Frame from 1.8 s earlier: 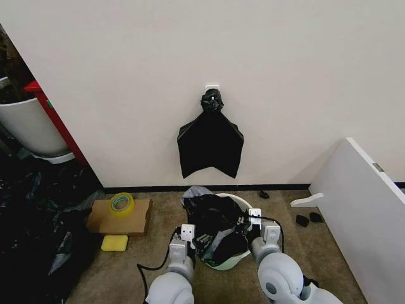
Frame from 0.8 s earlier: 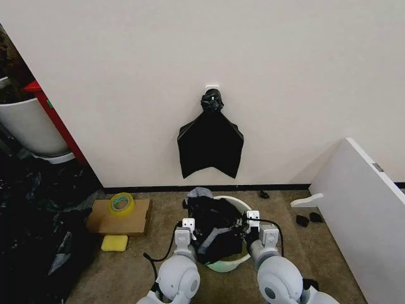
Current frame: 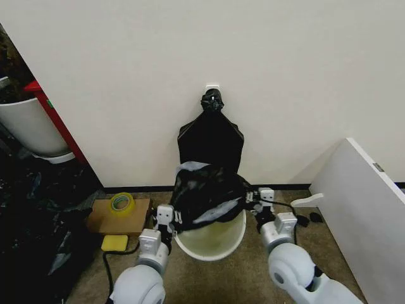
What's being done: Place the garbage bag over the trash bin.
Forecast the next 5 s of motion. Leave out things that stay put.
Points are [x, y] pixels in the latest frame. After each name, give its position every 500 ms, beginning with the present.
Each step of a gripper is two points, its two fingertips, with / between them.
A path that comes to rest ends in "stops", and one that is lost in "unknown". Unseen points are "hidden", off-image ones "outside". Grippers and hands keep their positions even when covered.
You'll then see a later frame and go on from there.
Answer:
black garbage bag: [208, 195] [201, 190] [192, 184] [187, 182] [193, 184] [194, 186] [194, 190] [194, 187] [197, 189] [207, 196] [223, 206]
white and green trash bin: [209, 222] [201, 203] [191, 189] [187, 187] [192, 189] [193, 188] [194, 189] [193, 187] [196, 189] [206, 195] [221, 205]
robot's left gripper: [178, 202]/[178, 202] [167, 176]/[168, 176] [160, 173]/[161, 173] [150, 173]/[151, 173] [158, 176]/[159, 175] [159, 175]/[160, 175] [158, 176]/[159, 176] [159, 176]/[160, 175] [159, 178]/[160, 178] [175, 181]/[176, 181] [189, 188]/[190, 188]
robot's right gripper: [246, 183]/[246, 183] [240, 200]/[240, 200] [229, 215]/[221, 218] [223, 212]/[203, 233] [213, 208]/[196, 229] [203, 218]/[197, 226] [186, 240]/[186, 240] [205, 223]/[205, 223] [231, 205]/[220, 218] [230, 189]/[218, 192] [227, 193]/[227, 193]

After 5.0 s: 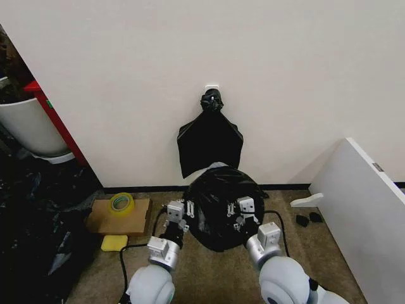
black garbage bag: [223, 206] [227, 208] [229, 209] [225, 211] [226, 213] [227, 213] [226, 213] [225, 214] [227, 217] [212, 203] [178, 193]
white and green trash bin: [221, 205] [224, 206] [227, 207] [223, 208] [224, 209] [225, 210] [223, 210] [223, 210] [225, 212] [212, 201] [179, 194]
robot's left gripper: [189, 188]/[190, 188] [198, 194]/[199, 194] [191, 192]/[192, 192] [191, 193]/[191, 193] [196, 195]/[197, 195] [197, 196]/[197, 196] [194, 196]/[194, 196] [196, 195]/[196, 195] [196, 195]/[197, 196] [183, 186]/[184, 186] [156, 198]/[156, 198]
robot's right gripper: [227, 193]/[227, 193] [236, 186]/[236, 186] [231, 185]/[230, 185] [218, 212]/[218, 212] [228, 210]/[228, 210] [224, 193]/[224, 194] [220, 215]/[220, 216] [214, 217]/[214, 217] [222, 202]/[222, 202] [213, 208]/[212, 208] [206, 200]/[191, 215]

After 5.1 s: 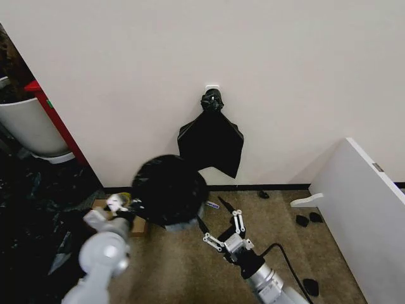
black garbage bag: [170, 191] [167, 190] [174, 191] [176, 191] [175, 190] [176, 188] [176, 188] [178, 191] [186, 202] [194, 230] [193, 234]
white and green trash bin: [171, 193] [170, 193] [177, 195] [179, 195] [179, 193] [179, 192] [180, 191] [181, 192] [186, 201] [196, 225] [197, 227]
robot's left gripper: [142, 198]/[142, 197] [138, 200]/[139, 199] [145, 200]/[145, 200] [146, 199]/[147, 199] [144, 198]/[144, 197] [145, 197]/[145, 197] [147, 196]/[147, 196] [148, 195]/[149, 195] [156, 186]/[157, 186] [173, 197]/[173, 197] [174, 199]/[175, 200]
robot's right gripper: [216, 200]/[197, 215] [212, 203]/[188, 224] [213, 201]/[191, 222] [224, 201]/[206, 222] [228, 201]/[210, 222] [221, 199]/[201, 218] [227, 198]/[209, 216] [243, 192]/[223, 210] [273, 169]/[249, 175] [248, 173]/[228, 188] [236, 182]/[217, 201]

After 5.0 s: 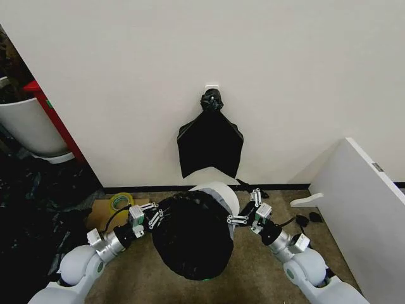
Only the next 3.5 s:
black garbage bag: [193, 234] [195, 232] [199, 215] [200, 226] [201, 236] [202, 240] stops
white and green trash bin: [197, 227] [197, 224] [198, 215] [200, 226] [201, 236] [202, 241] stops
robot's left gripper: [174, 199]/[175, 200] [172, 196]/[172, 196] [171, 196]/[171, 196] [175, 223]/[176, 223] [170, 221]/[178, 220] [152, 208]/[174, 204] [108, 166]/[136, 164] [106, 164]/[132, 160]
robot's right gripper: [236, 182]/[217, 201] [240, 179]/[220, 198] [248, 165]/[222, 178] [238, 169]/[212, 186] [236, 171]/[211, 188] [240, 171]/[214, 188] [279, 161]/[250, 169] [298, 158]/[270, 160]

